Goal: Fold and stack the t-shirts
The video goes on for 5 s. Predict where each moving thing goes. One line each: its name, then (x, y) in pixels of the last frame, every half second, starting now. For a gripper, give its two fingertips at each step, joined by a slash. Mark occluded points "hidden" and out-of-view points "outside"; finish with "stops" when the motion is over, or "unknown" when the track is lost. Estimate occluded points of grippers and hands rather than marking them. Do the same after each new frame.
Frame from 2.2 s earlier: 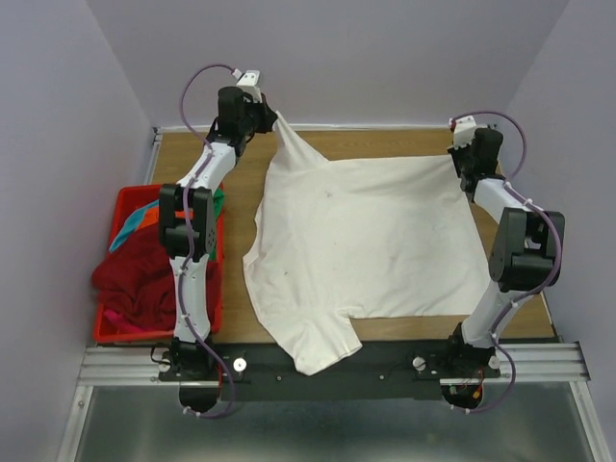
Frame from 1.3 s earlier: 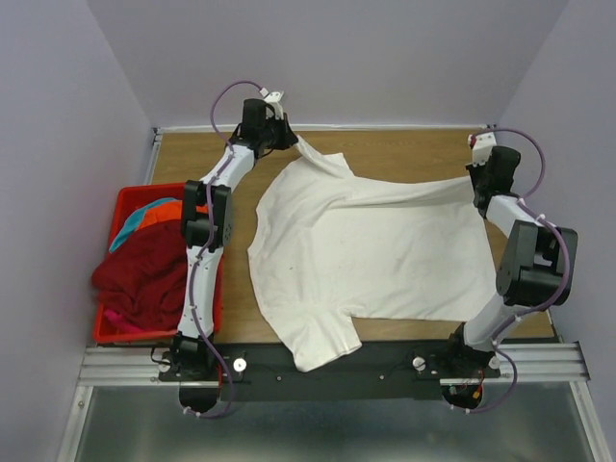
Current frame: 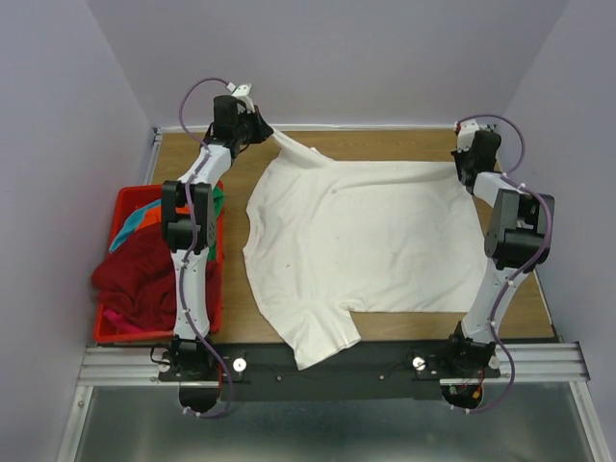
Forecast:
white t-shirt: (355, 241) (355, 240) (355, 239) (355, 240) (355, 242) (356, 246) (357, 251) (358, 254) stops
robot's left gripper: (270, 130)/(270, 130) (273, 126)/(273, 126) (269, 124)/(269, 124) (267, 138)/(267, 138) (264, 145)/(264, 145) (265, 154)/(265, 154) (267, 168)/(267, 168) (266, 176)/(266, 176) (263, 181)/(263, 181) (256, 215)/(269, 214) (240, 182)/(263, 177)
robot's right gripper: (466, 168)/(466, 168) (467, 166)/(467, 166) (468, 167)/(468, 167) (467, 169)/(467, 169) (466, 176)/(466, 176) (470, 180)/(470, 180) (470, 186)/(470, 186) (471, 188)/(471, 188) (470, 193)/(470, 193) (464, 209)/(482, 202) (447, 203)/(471, 190)

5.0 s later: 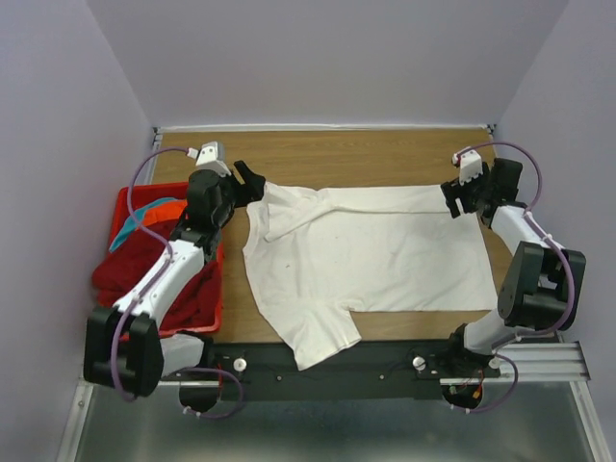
robot's left gripper: (240, 182)/(263, 177) (259, 178)/(273, 173) (264, 180)/(273, 175) (261, 181)/(269, 178) (262, 187)/(262, 187) (255, 197)/(256, 197) (245, 178)/(258, 173) (283, 185)/(295, 188) (294, 187)/(305, 192) (297, 198)/(304, 200) (300, 199)/(301, 200)
robot's right gripper: (447, 203)/(471, 190) (434, 206)/(455, 197) (435, 209)/(456, 200) (438, 209)/(460, 202) (440, 211)/(462, 203) (442, 211)/(463, 203) (436, 212)/(454, 202) (421, 217)/(434, 204) (418, 224)/(432, 211) stops

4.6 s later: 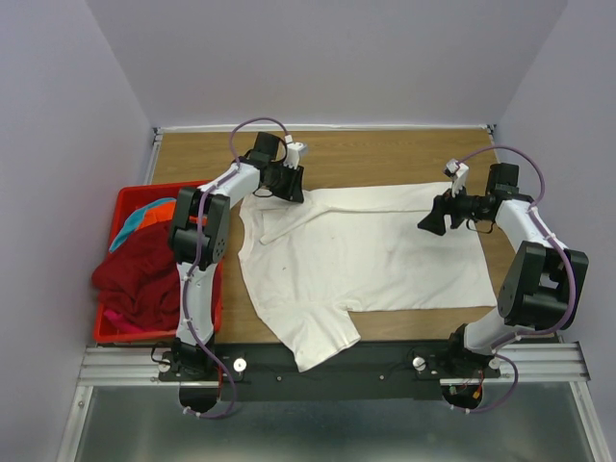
robot's left gripper: (298, 198)/(303, 200) (300, 201)/(300, 201) (299, 203)/(299, 203) (305, 213)/(305, 213) (327, 223)/(327, 223) (338, 221)/(338, 221) (327, 223)/(339, 229) (286, 245)/(298, 250) (287, 249)/(299, 255) (288, 255)/(296, 259) (292, 257)/(292, 257)

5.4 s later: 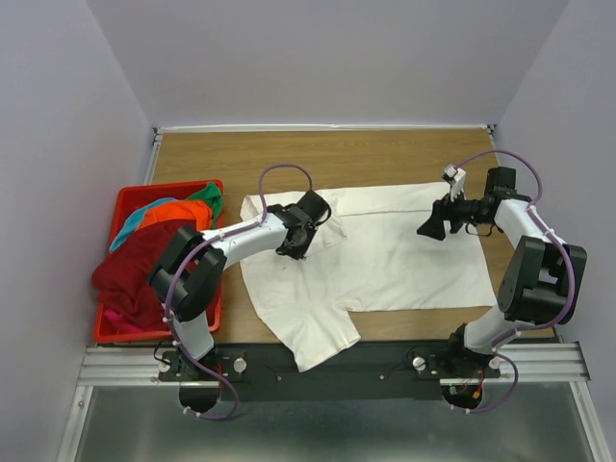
white t-shirt: (358, 256) (358, 256) (358, 256) (358, 256) (358, 256) (358, 256) (361, 250) (367, 236) (372, 225) stops
robot's left gripper: (294, 256)/(294, 256) (300, 257)/(300, 257) (306, 259)/(306, 259) (307, 247)/(321, 255) (256, 191)/(267, 190) (259, 200)/(267, 199) (261, 200)/(266, 200) (261, 178)/(265, 177) (255, 139)/(268, 138) (212, 122)/(247, 129) (322, 224)/(336, 245)
robot's right gripper: (417, 230)/(430, 218) (418, 230)/(430, 218) (418, 230)/(430, 218) (421, 226)/(435, 215) (437, 189)/(457, 187) (446, 193)/(465, 193) (455, 190)/(455, 190) (460, 166)/(460, 166) (447, 157)/(469, 156) (430, 182)/(456, 179) (429, 207)/(455, 186)

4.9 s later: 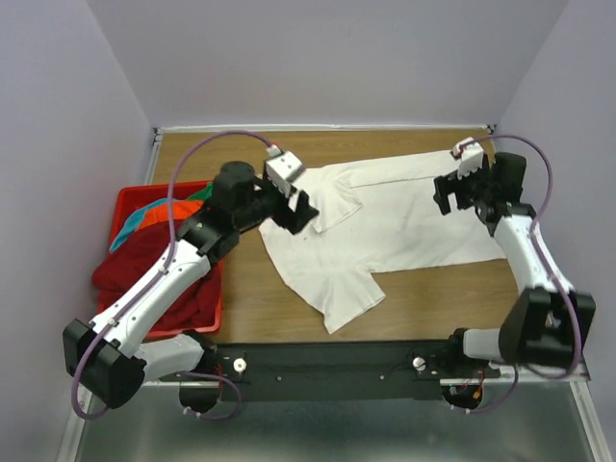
white t-shirt: (372, 225) (372, 225) (372, 225) (372, 225) (372, 225) (372, 222) (372, 222) (372, 222) (372, 219) (373, 212) (374, 203)
robot's left gripper: (298, 191)/(318, 210) (337, 307)/(345, 323) (334, 326)/(341, 338) (334, 326)/(336, 329) (344, 317)/(344, 317) (346, 291)/(346, 291) (342, 291)/(342, 291) (341, 291)/(341, 291) (341, 279)/(341, 279) (331, 244)/(331, 244) (323, 193)/(323, 193)
robot's right gripper: (434, 197)/(462, 182) (424, 239)/(446, 219) (429, 241)/(453, 225) (430, 241)/(454, 226) (447, 244)/(475, 230) (482, 264)/(502, 250) (498, 268)/(504, 252) (500, 263)/(501, 256) (501, 255)/(501, 255) (504, 233)/(504, 233) (500, 220)/(500, 220)

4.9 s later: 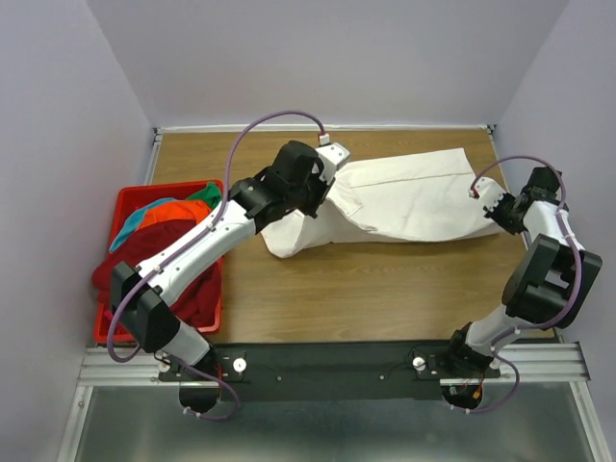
robot's left gripper: (324, 200)/(324, 200) (323, 177)/(323, 177) (313, 175)/(313, 175) (311, 168)/(311, 168) (305, 166)/(305, 166) (306, 164)/(306, 164) (305, 160)/(305, 160) (292, 166)/(304, 172) (262, 155)/(284, 161) (255, 197)/(275, 205) (255, 191)/(275, 199)
robot's right gripper: (502, 222)/(502, 222) (495, 210)/(495, 210) (486, 202)/(486, 202) (480, 192)/(480, 192) (479, 191)/(479, 191) (478, 188)/(478, 188) (475, 185)/(477, 184) (469, 189)/(485, 184) (401, 202)/(412, 189) (329, 194)/(336, 183) (327, 199)/(331, 192)

